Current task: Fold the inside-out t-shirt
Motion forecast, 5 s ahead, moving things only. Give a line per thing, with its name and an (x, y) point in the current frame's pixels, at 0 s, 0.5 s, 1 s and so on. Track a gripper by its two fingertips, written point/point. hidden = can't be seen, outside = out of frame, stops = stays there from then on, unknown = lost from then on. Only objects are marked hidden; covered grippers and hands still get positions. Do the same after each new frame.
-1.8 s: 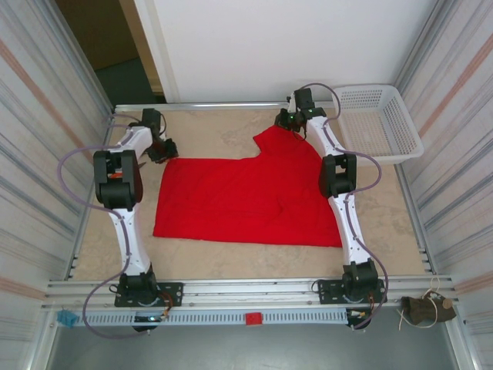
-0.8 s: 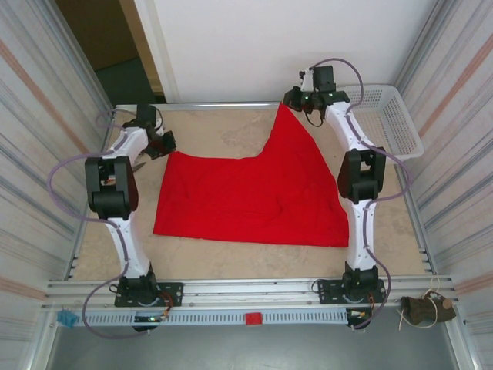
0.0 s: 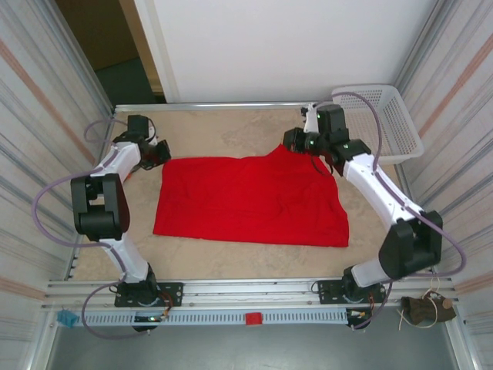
red t-shirt: (254, 199) (253, 203) (252, 206) stops
robot's left gripper: (168, 158)/(168, 158) (163, 166)/(163, 166) (162, 175)/(162, 175) (160, 178)/(160, 178) (157, 183)/(161, 180) (150, 178)/(164, 168) (167, 180)/(182, 172) (166, 179)/(181, 170) (165, 177)/(180, 168) (165, 176)/(179, 168) (153, 183)/(167, 173)
robot's right gripper: (284, 138)/(284, 138) (288, 162)/(288, 162) (296, 184)/(296, 184) (305, 204)/(305, 204) (308, 215)/(310, 216) (300, 209)/(312, 212) (283, 196)/(296, 197) (288, 198)/(288, 198) (266, 207)/(267, 207) (269, 192)/(280, 193) (292, 196)/(303, 200)

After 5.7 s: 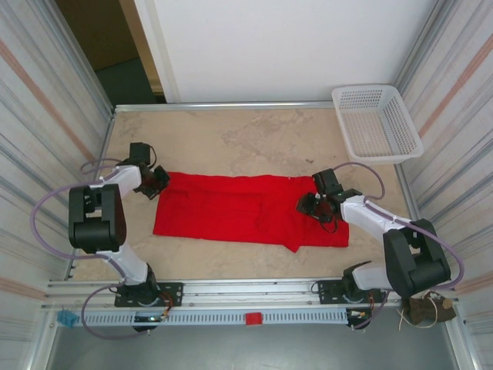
robot's left gripper: (166, 186)/(166, 186) (162, 178)/(168, 175) (162, 166)/(172, 160) (183, 183)/(190, 177) (183, 182)/(191, 176) (182, 182)/(188, 177) (182, 182)/(187, 178) (182, 182)/(188, 177) (181, 182)/(188, 177) (178, 178)/(187, 171) (237, 183)/(247, 180)
robot's right gripper: (301, 207)/(312, 212) (305, 208)/(316, 215) (311, 193)/(321, 199) (323, 192)/(330, 198) (321, 196)/(327, 200) (328, 192)/(328, 192) (321, 188)/(329, 193) (310, 221)/(315, 224) (316, 223)/(316, 223) (324, 206)/(334, 212) (337, 198)/(351, 211)

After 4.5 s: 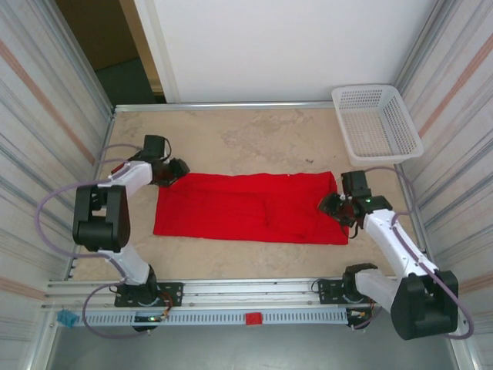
robot's left gripper: (178, 178)/(187, 172) (235, 183)/(246, 179) (267, 205)/(277, 202) (219, 167)/(229, 162) (166, 190)/(175, 181) (157, 193)/(163, 187) (161, 178)/(161, 178) (164, 168)/(164, 168) (247, 175)/(254, 174) (275, 199)/(282, 198) (276, 192)/(283, 192)
robot's right gripper: (323, 207)/(333, 213) (337, 198)/(351, 211) (336, 193)/(349, 205) (306, 186)/(312, 190) (283, 181)/(288, 184) (286, 187)/(291, 191) (288, 189)/(293, 192) (290, 189)/(295, 192) (333, 182)/(345, 194) (327, 194)/(339, 208) (332, 192)/(343, 206)

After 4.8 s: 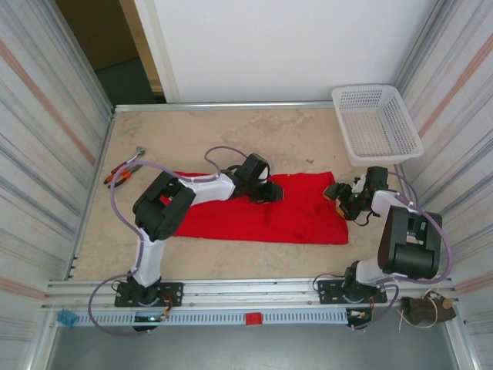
red t-shirt: (251, 207) (250, 207) (250, 207) (249, 208) (257, 208) (268, 207) (275, 204) (269, 203) (258, 203) (240, 202) (222, 200)
robot's left gripper: (275, 199)/(282, 198) (283, 189)/(290, 189) (292, 202)/(298, 202) (293, 202)/(298, 202) (268, 186)/(273, 185) (213, 192)/(219, 190) (229, 215)/(235, 213) (202, 189)/(209, 186) (204, 202)/(211, 199) (203, 198)/(210, 194) (185, 179)/(191, 173)
robot's right gripper: (325, 195)/(335, 208) (332, 192)/(342, 205) (316, 191)/(324, 201) (310, 198)/(320, 206) (318, 206)/(318, 207) (340, 199)/(340, 199) (344, 187)/(344, 187) (325, 185)/(325, 185) (294, 181)/(294, 181) (241, 183)/(241, 183) (224, 177)/(224, 177)

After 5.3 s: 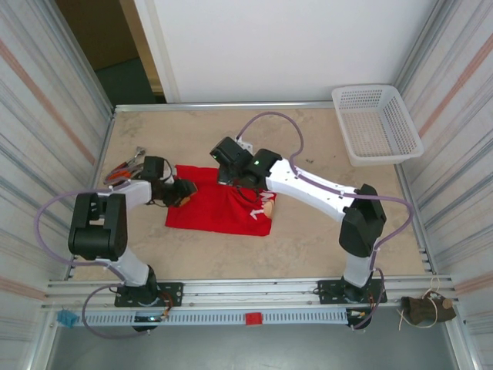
red t-shirt: (222, 200) (246, 203) (241, 205) (228, 207) (220, 207) stops
robot's left gripper: (190, 197)/(197, 191) (221, 205)/(228, 201) (194, 189)/(204, 183) (185, 191)/(194, 184) (168, 197)/(177, 188) (190, 190)/(201, 184) (192, 197)/(205, 192) (202, 187)/(202, 187) (192, 166)/(192, 166) (176, 160)/(187, 152) (199, 217)/(211, 209)
robot's right gripper: (229, 175)/(229, 175) (258, 164)/(258, 164) (254, 170)/(254, 170) (221, 181)/(221, 181) (176, 202)/(195, 199) (216, 210)/(234, 205) (217, 228)/(232, 222) (224, 224)/(224, 224) (188, 227)/(191, 225) (223, 183)/(237, 182) (234, 185)/(243, 187)

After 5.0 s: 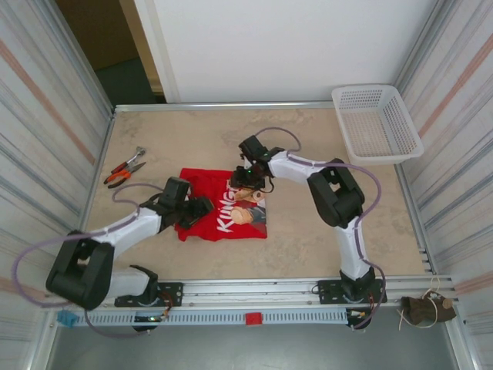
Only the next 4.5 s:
red t-shirt: (222, 204) (244, 210) (247, 215) (249, 219) (250, 217) (251, 217) (251, 218) (254, 218) (259, 215) (258, 214)
robot's left gripper: (199, 217)/(211, 209) (218, 171)/(230, 165) (214, 149)/(227, 145) (209, 204)/(223, 199) (247, 229)/(261, 232) (249, 234)/(264, 239) (218, 218)/(234, 216) (226, 185)/(241, 181) (230, 163)/(245, 160) (238, 170)/(252, 168)
robot's right gripper: (235, 185)/(244, 187) (267, 220)/(277, 225) (265, 172)/(279, 177) (260, 180)/(272, 180) (269, 173)/(269, 173) (274, 159)/(285, 162) (281, 227)/(293, 228) (291, 238)/(298, 240) (299, 212)/(307, 216) (287, 203)/(292, 204)

